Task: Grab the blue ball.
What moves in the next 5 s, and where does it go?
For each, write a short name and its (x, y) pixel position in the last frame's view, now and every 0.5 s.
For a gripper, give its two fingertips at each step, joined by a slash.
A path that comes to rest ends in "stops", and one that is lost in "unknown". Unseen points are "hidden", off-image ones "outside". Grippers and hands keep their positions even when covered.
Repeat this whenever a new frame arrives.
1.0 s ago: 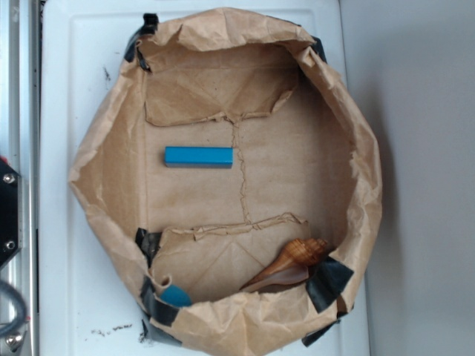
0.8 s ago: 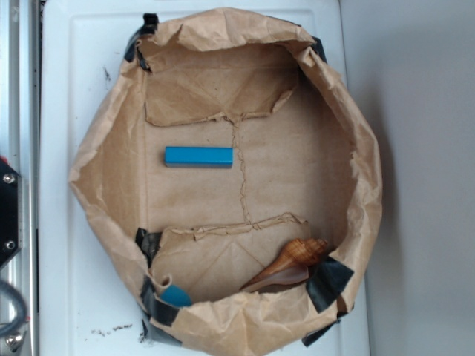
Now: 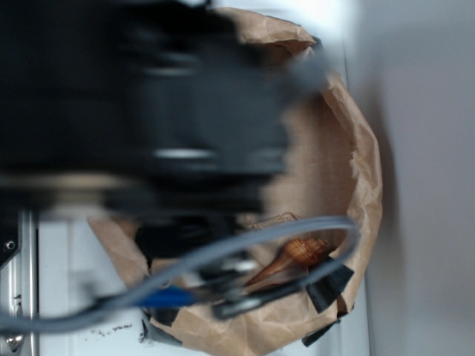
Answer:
black robot gripper: (167, 133)/(193, 241) (213, 140)/(239, 238) (208, 150)/(252, 219) (204, 157)/(246, 213) (200, 163)/(239, 208) (188, 193)/(224, 235) (171, 237)/(203, 283) (162, 243)/(192, 289) (154, 250)/(182, 296) (155, 259)/(181, 303) (163, 269)/(185, 310)

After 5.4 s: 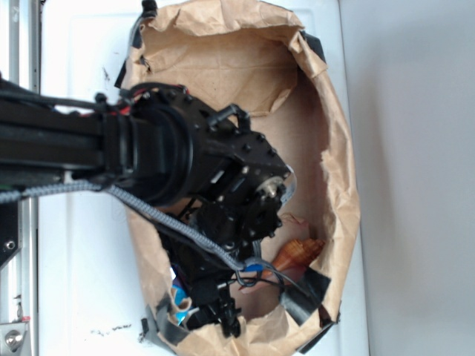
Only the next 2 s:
blue ball: (179, 298) hidden hidden hidden (215, 277)
black robot gripper: (169, 277)/(189, 316) (151, 289)/(167, 318) (138, 298)/(151, 318) (147, 286)/(158, 307) (180, 270)/(190, 290)

